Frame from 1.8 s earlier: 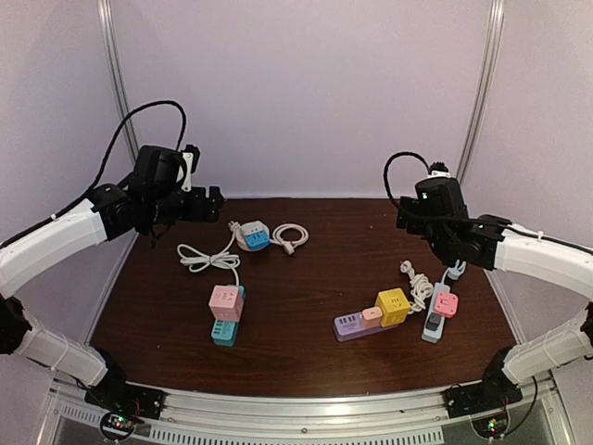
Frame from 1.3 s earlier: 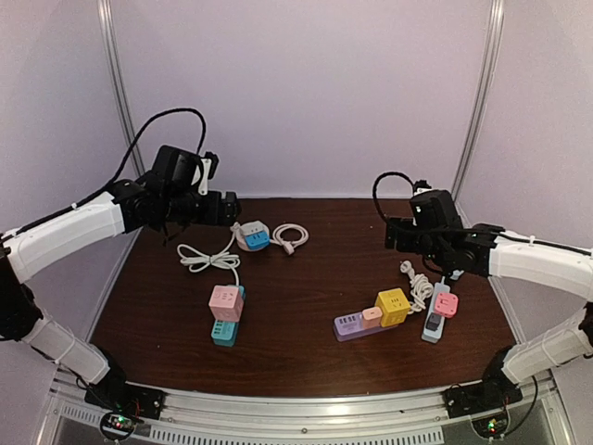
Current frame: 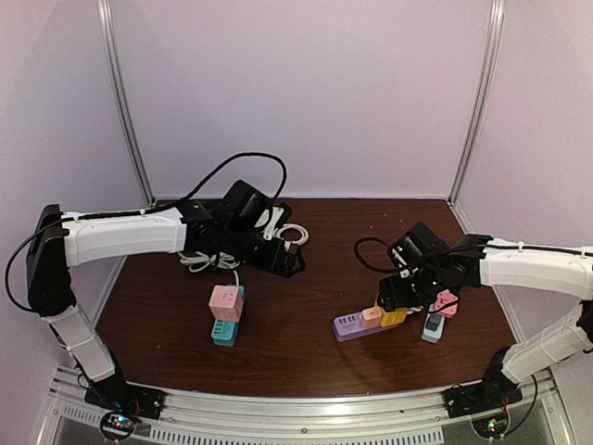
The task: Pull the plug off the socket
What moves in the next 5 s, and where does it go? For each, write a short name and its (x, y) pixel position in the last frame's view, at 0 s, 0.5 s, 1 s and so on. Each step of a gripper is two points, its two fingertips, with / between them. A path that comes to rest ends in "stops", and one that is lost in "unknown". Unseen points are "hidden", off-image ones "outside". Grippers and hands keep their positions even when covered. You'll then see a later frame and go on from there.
yellow cube adapter: (392, 308) (377, 300) (368, 292) (360, 286) stops
small peach plug: (372, 317) (357, 309) (347, 300) (340, 294) stops
purple power strip: (366, 324) (353, 316) (344, 307) (337, 300) stops
robot's left gripper: (272, 259)/(304, 267) (279, 259)/(312, 264) (292, 262)/(324, 264) (292, 250)/(325, 248) (289, 249)/(321, 246) (285, 259)/(316, 257) (300, 276)/(331, 280) (310, 283)/(340, 289) (313, 283)/(343, 289) stops
robot's right gripper: (378, 303)/(403, 299) (368, 296)/(391, 293) (354, 283)/(376, 281) (349, 280)/(371, 278) (348, 280)/(372, 279) (347, 281)/(375, 280) (348, 281)/(373, 280) stops

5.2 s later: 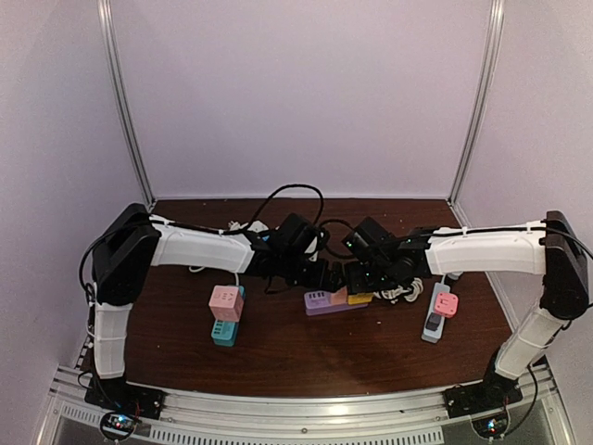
yellow cube adapter: (358, 286) (358, 286) (358, 286) (358, 286) (358, 287) (358, 288) (359, 288) (359, 288) (361, 288) (361, 280) (388, 245)
robot's right gripper: (348, 282)/(371, 280) (347, 281)/(370, 278) (346, 282)/(369, 278) (346, 282)/(369, 279) (346, 282)/(370, 280) (346, 282)/(370, 278) (349, 283)/(372, 281) (348, 284)/(372, 280) (352, 283)/(375, 281) (351, 275)/(375, 270) (383, 238)/(404, 241)

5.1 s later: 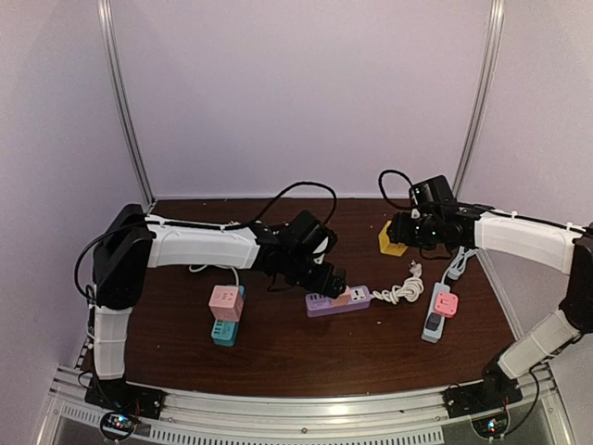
yellow cube adapter: (393, 239) (408, 229) (415, 230) (421, 233) (427, 236) stops
robot's left gripper: (312, 280)/(344, 289) (309, 273)/(342, 283) (306, 270)/(339, 281) (305, 273)/(338, 283) (306, 273)/(339, 283) (308, 273)/(339, 285) (334, 268)/(352, 287) (338, 285)/(346, 301) (335, 292)/(339, 301) stops
robot's right gripper: (388, 231)/(408, 236) (407, 219)/(420, 229) (419, 218)/(429, 230) (419, 224)/(430, 236) (426, 227)/(439, 239) (430, 232)/(441, 240) (422, 235)/(434, 242) (424, 243)/(436, 250) (406, 258)/(417, 264) (380, 277)/(382, 279) (356, 287)/(357, 288)

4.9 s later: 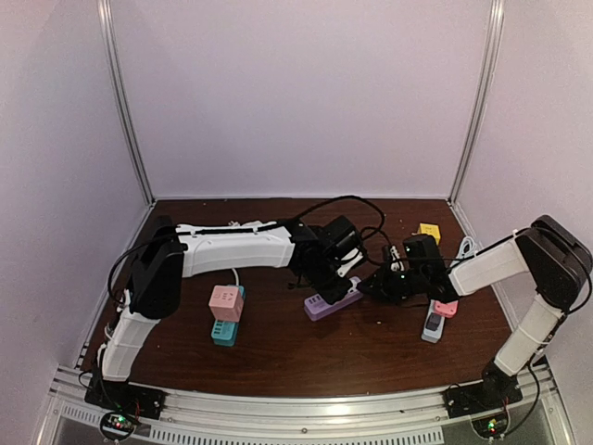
small peach plug: hidden hidden hidden hidden (279, 252) (194, 262) (170, 277) (169, 291) (168, 297) stops
robot's left gripper: (333, 290)/(341, 297) (334, 291)/(341, 298) (334, 286)/(341, 293) (329, 278)/(337, 285) (279, 247)/(288, 252) (179, 254)/(188, 252) (160, 287)/(166, 281) (166, 295)/(172, 288) (153, 306)/(169, 286) (157, 282)/(184, 266) (195, 278)/(230, 278)
robot's right gripper: (357, 287)/(359, 288) (351, 287)/(351, 287) (349, 286)/(349, 286) (348, 285)/(348, 285) (348, 270)/(349, 271) (346, 239)/(361, 246) (345, 235)/(362, 242) (346, 239)/(364, 246) (350, 245)/(367, 253) (348, 243)/(366, 252) (343, 244)/(366, 254)

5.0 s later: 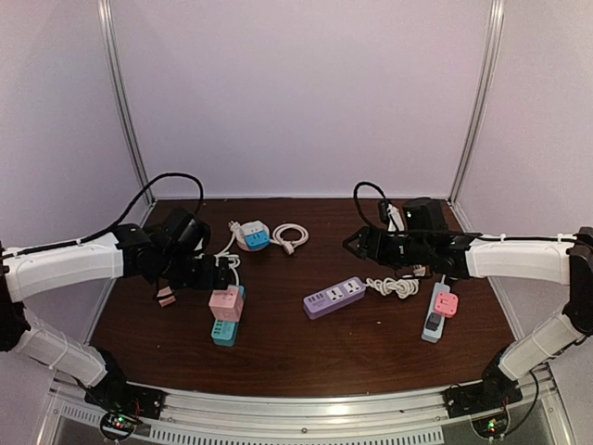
pink cube adapter: (226, 303) (227, 304) (233, 301) (252, 299) (267, 296) (269, 296) (271, 295) (270, 293) (267, 291) (267, 285) (259, 275)
teal power strip: (229, 316) (229, 316) (232, 313) (250, 310) (265, 304) (267, 303) (269, 301) (268, 301) (267, 301) (270, 301) (274, 303)
robot's left gripper: (195, 278)/(230, 278) (209, 296)/(241, 305) (222, 296)/(244, 303) (241, 291)/(262, 303) (257, 287)/(277, 299) (259, 285)/(279, 298) (260, 284)/(279, 297) (260, 283)/(280, 295) (256, 281)/(276, 291) (258, 278)/(278, 286) (252, 265)/(272, 272)
robot's right gripper: (343, 244)/(366, 254) (341, 246)/(366, 256) (338, 252)/(363, 261) (320, 262)/(345, 270) (292, 271)/(299, 273) (285, 283)/(285, 283) (281, 286)/(281, 286) (282, 287)/(282, 287) (281, 286)/(281, 286) (283, 287)/(283, 287) (286, 286)/(286, 286)

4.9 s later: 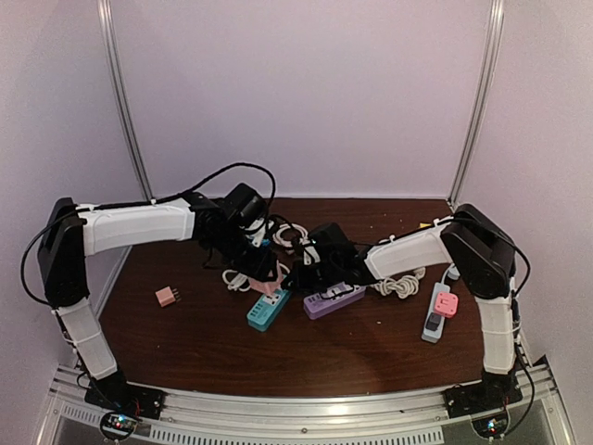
pink cube adapter: (265, 278) (231, 262) (203, 247) (187, 243) (185, 249) (181, 252) (171, 255) (166, 257) stops
robot's left gripper: (255, 270)/(275, 277) (223, 257)/(244, 260) (183, 249)/(199, 240) (181, 248)/(192, 234) (179, 256)/(189, 242) (173, 259)/(186, 245) (159, 267)/(180, 249) (151, 269)/(173, 254) (175, 245)/(201, 235) (233, 236)/(256, 234) (235, 218)/(266, 215)
robot's right gripper: (284, 286)/(284, 286) (291, 279)/(294, 279) (291, 240)/(320, 240) (313, 241)/(346, 240) (316, 244)/(349, 242) (316, 246)/(349, 243) (316, 246)/(350, 243) (316, 246)/(350, 243) (322, 243)/(355, 240) (331, 252)/(364, 250) (338, 250)/(371, 249)

